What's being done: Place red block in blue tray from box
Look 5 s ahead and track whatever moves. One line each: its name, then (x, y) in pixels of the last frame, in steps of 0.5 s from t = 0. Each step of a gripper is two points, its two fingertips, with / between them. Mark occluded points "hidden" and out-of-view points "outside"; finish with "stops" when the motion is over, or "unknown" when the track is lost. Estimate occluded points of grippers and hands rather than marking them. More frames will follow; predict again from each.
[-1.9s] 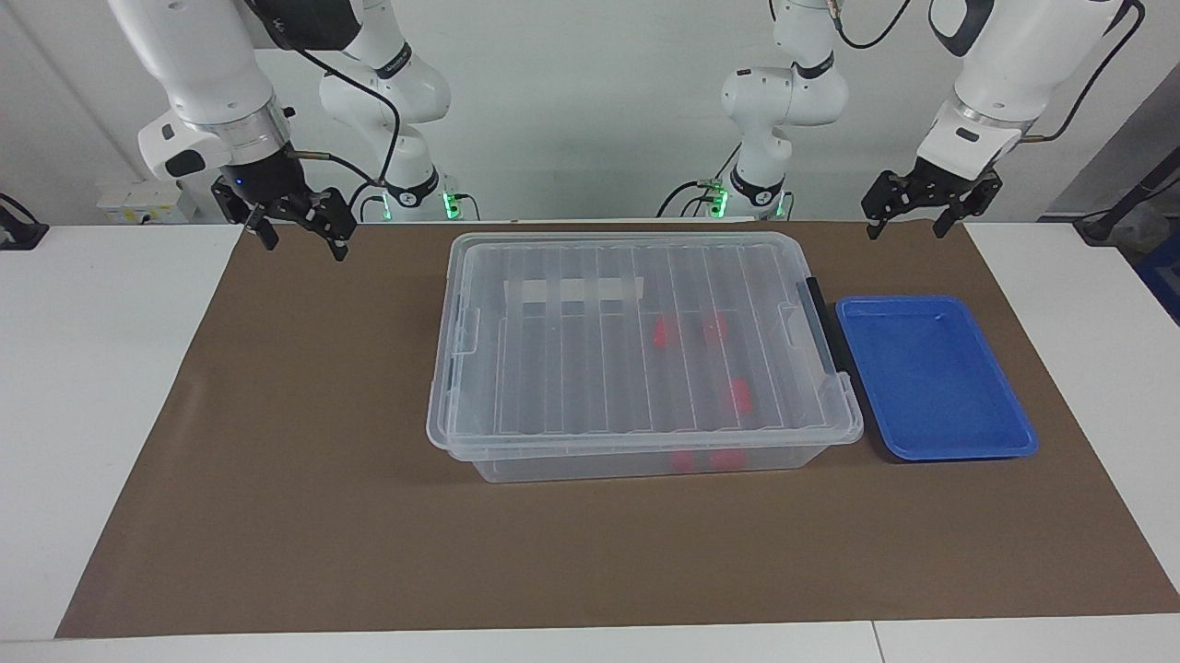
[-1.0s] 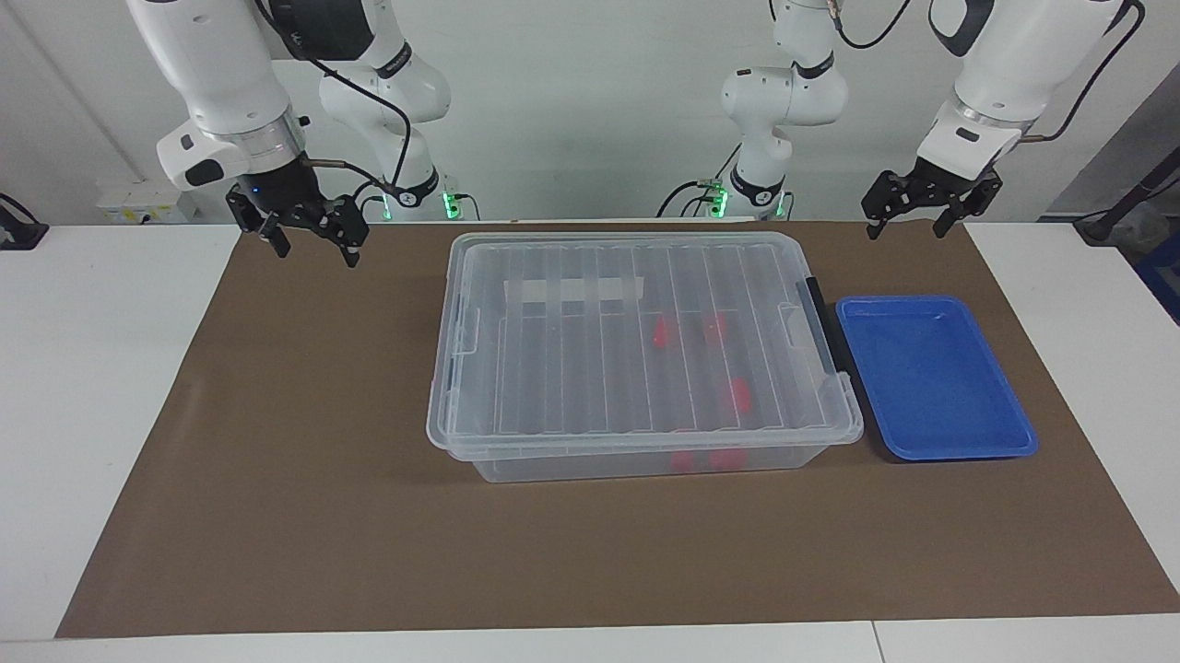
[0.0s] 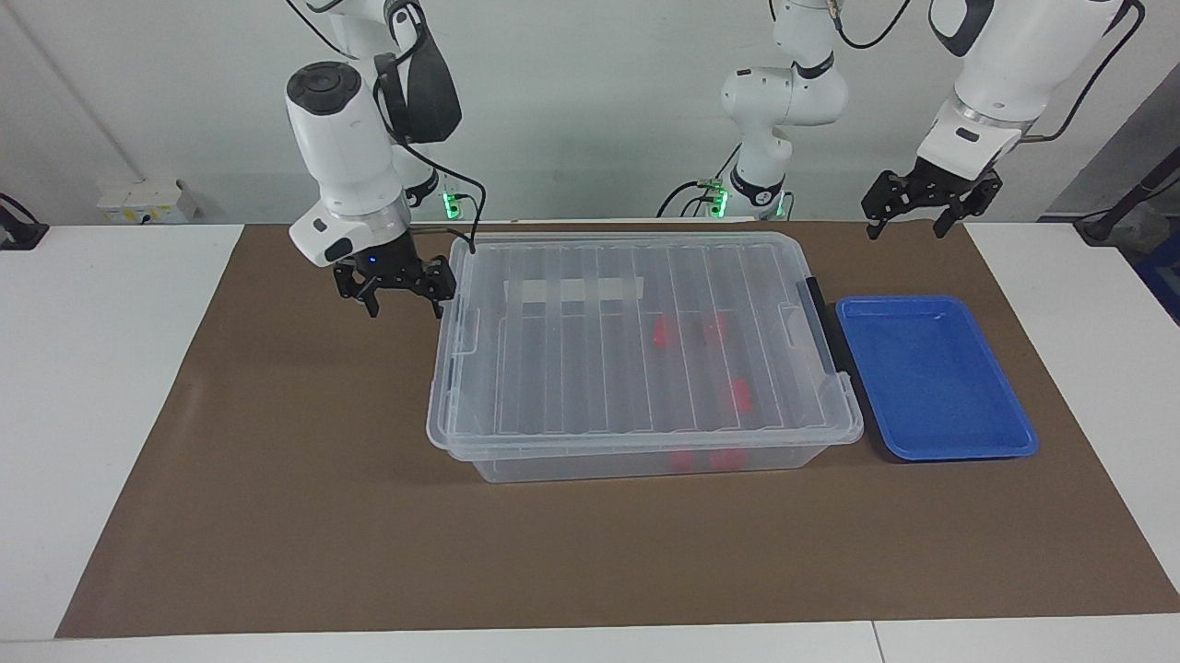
clear plastic lid: (640, 339) (639, 339) (627, 339) (603, 340) (564, 341) (530, 341) (500, 341) (481, 341) stops
robot's left gripper: (877, 234)/(939, 231) (877, 234)/(939, 231) (877, 234)/(938, 232) (874, 237)/(935, 234) (857, 260)/(912, 251) (794, 275)/(847, 266) (750, 298)/(799, 288) (737, 334)/(781, 318) (726, 359)/(767, 343) (716, 387)/(759, 373) (713, 394)/(758, 383)
robot's right gripper: (378, 313)/(438, 314) (399, 337)/(456, 337) (386, 340)/(443, 341) (361, 343)/(418, 347) (322, 346)/(379, 352) (281, 348)/(338, 353) (256, 347)/(313, 352) (242, 347)/(300, 350) (265, 328)/(324, 331) (275, 276)/(336, 282) (241, 228)/(306, 237)

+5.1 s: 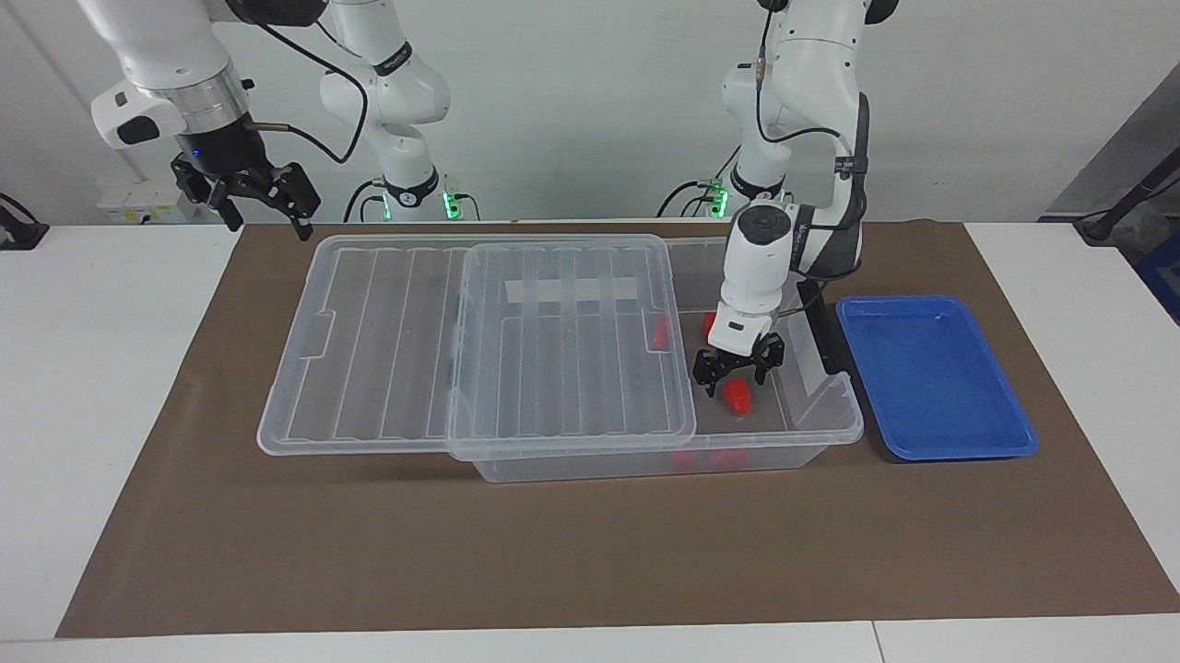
red block: (737, 394) (738, 394) (742, 394) (757, 377) (780, 337) (855, 298) (930, 297) (962, 316) (938, 341) (920, 357) (915, 363)
robot's left gripper: (712, 395)/(757, 384) (721, 398)/(745, 393) (726, 398)/(743, 394) (742, 381)/(760, 376) (762, 338)/(780, 332) (838, 292)/(859, 288) (929, 284)/(950, 284) (964, 308)/(984, 309) (920, 344)/(938, 343) (906, 358)/(923, 356) (906, 359)/(923, 358)
robot's right gripper: (239, 225)/(304, 235) (242, 227)/(307, 236) (237, 231)/(303, 241) (242, 240)/(308, 250) (241, 240)/(307, 250) (238, 239)/(304, 249) (231, 239)/(297, 249) (228, 244)/(293, 254) (219, 291)/(268, 302) (249, 329)/(257, 331) (260, 341)/(261, 341)

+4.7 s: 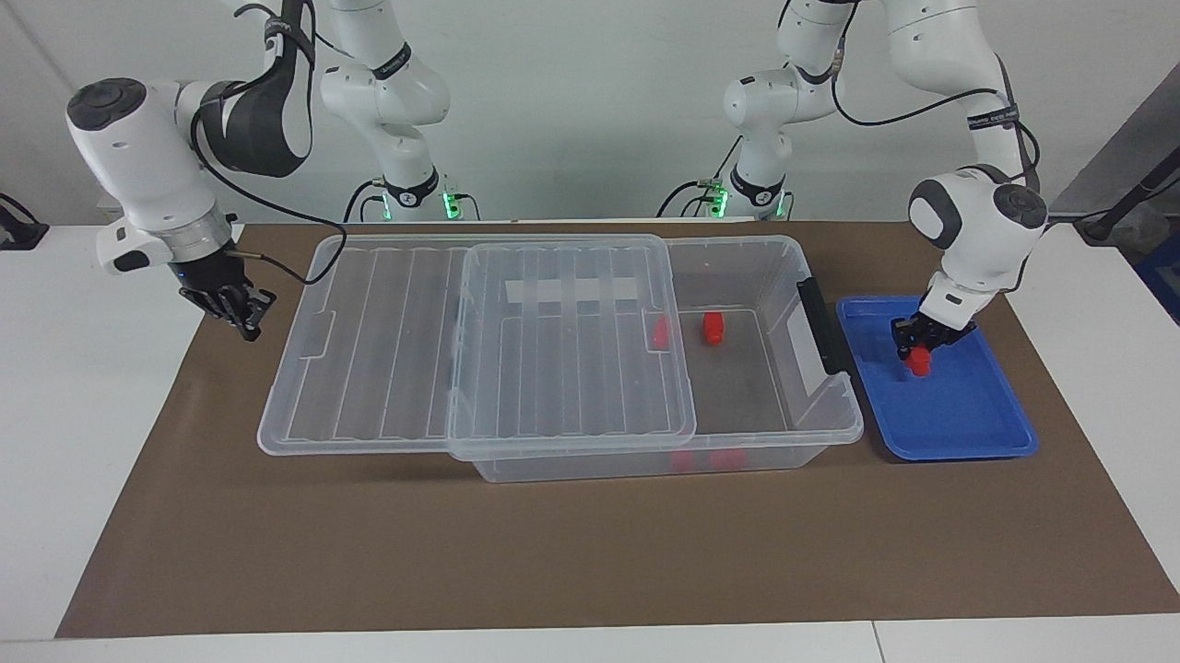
clear plastic lid: (481, 341) (490, 341) (498, 341) (528, 341) (563, 341) (600, 339) (624, 339) (636, 339) stops
robot's left gripper: (906, 358)/(924, 356) (902, 361)/(918, 360) (896, 364)/(915, 362) (882, 362)/(928, 359) (907, 343)/(956, 340) (925, 303)/(983, 302) (902, 268)/(963, 268) (893, 268)/(955, 269) (854, 244)/(914, 241) stops
robot's right gripper: (252, 335)/(253, 335) (270, 342)/(270, 342) (292, 343)/(293, 343) (331, 343)/(332, 343) (363, 342)/(364, 342) (403, 337)/(403, 337) (426, 332)/(427, 332) (434, 331)/(434, 331) (441, 331)/(442, 331) (412, 334)/(414, 334) (313, 294)/(357, 299)

